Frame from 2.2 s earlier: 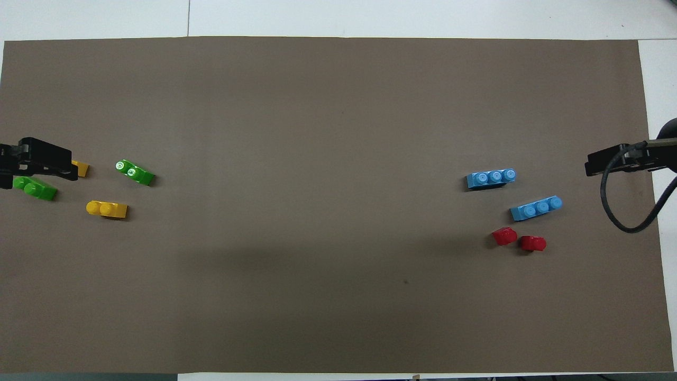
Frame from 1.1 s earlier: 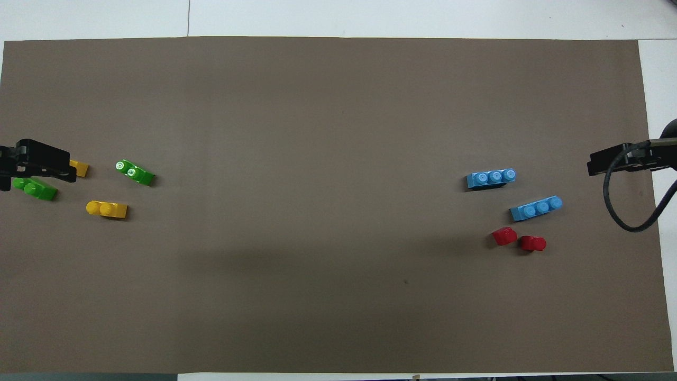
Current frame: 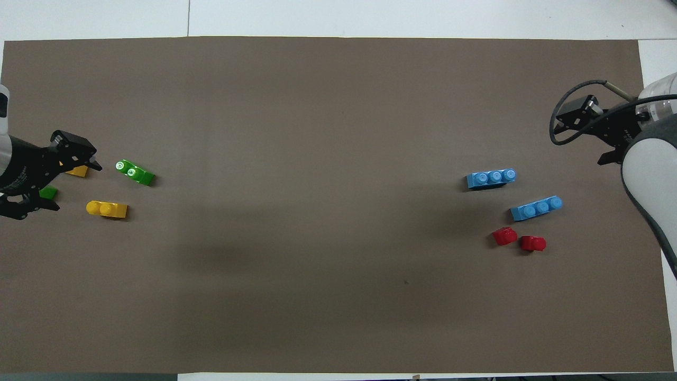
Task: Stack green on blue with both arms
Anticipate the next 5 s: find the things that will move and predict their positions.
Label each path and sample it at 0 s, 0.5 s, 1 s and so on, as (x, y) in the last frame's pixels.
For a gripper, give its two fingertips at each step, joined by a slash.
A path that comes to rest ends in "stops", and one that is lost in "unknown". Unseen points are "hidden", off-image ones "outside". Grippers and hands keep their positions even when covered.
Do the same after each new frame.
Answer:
green brick: (135, 173) (135, 173) (135, 173) (135, 173) (135, 173) (135, 173) (135, 173) (135, 173) (135, 171) (132, 168) (123, 158)
blue brick: (491, 179) (491, 179) (491, 179) (491, 179) (491, 179) (491, 179) (491, 179) (491, 179) (490, 178) (490, 173) (488, 153)
robot's left gripper: (93, 166)/(53, 203) (102, 152)/(72, 188) (113, 143)/(93, 180) (129, 144)/(114, 179) (133, 147)/(118, 181) (138, 150)/(121, 183) (138, 151)/(121, 182) (135, 153)/(121, 180) (133, 162)/(127, 173) (132, 158)/(125, 170) (119, 147)/(113, 161)
robot's right gripper: (601, 158)/(559, 130) (567, 156)/(539, 118) (541, 158)/(522, 118) (530, 167)/(516, 126) (532, 176)/(522, 136) (524, 184)/(513, 146) (515, 189)/(506, 153) (510, 188)/(503, 153) (505, 186)/(498, 157) (501, 179)/(498, 164) (503, 155)/(499, 142)

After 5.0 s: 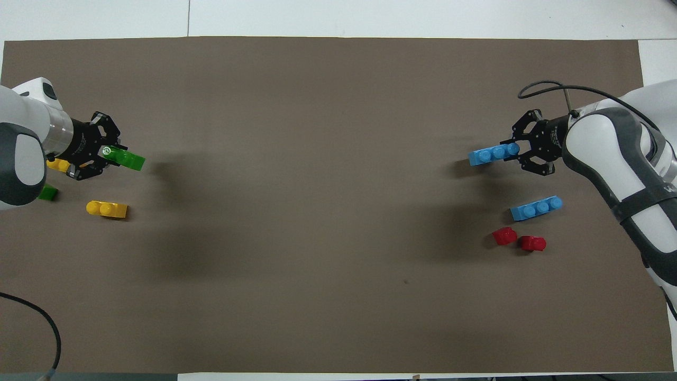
green brick: (122, 158) (139, 159) (173, 170) (214, 180) (221, 183) (234, 187) (265, 199) (285, 206) (301, 207) (313, 207) (321, 204)
blue brick: (494, 155) (434, 145) (371, 154) (365, 155) (340, 172) (324, 191) (322, 194) (326, 197) stops
robot's left gripper: (120, 147)/(114, 160) (134, 149)/(130, 164) (166, 160)/(164, 177) (205, 172)/(206, 189) (213, 175)/(213, 192) (222, 177)/(223, 194) (257, 193)/(259, 209) (275, 199)/(277, 214) (295, 199)/(297, 214) (306, 200)/(308, 214) (314, 198)/(316, 212)
robot's right gripper: (505, 157)/(501, 143) (448, 149)/(445, 135) (383, 160)/(381, 145) (379, 162)/(378, 146) (350, 181)/(350, 166) (337, 198)/(337, 184) (336, 201)/(336, 187) (339, 204)/(339, 191) stops

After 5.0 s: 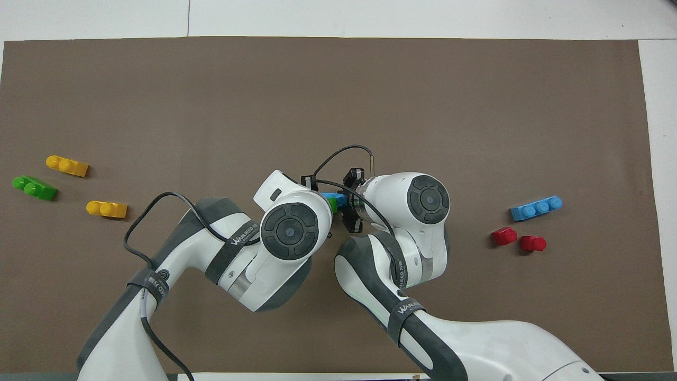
robot's left gripper: (314, 198)/(316, 212) (315, 194)/(316, 208) (312, 192)/(314, 205) (306, 181)/(308, 213) (284, 168)/(286, 208) (250, 158)/(246, 199) (198, 146)/(182, 184) (156, 142)/(118, 169) (126, 145)/(77, 160) (86, 160)/(29, 167) (81, 169)/(22, 176)
robot's right gripper: (340, 207)/(340, 193) (340, 207)/(340, 193) (339, 207)/(340, 193) (341, 208)/(341, 192) (365, 203)/(369, 166) (436, 181)/(426, 143) (514, 172)/(481, 142) (583, 168)/(531, 155) (633, 171)/(574, 170) (646, 169)/(586, 168) (646, 169)/(586, 167)

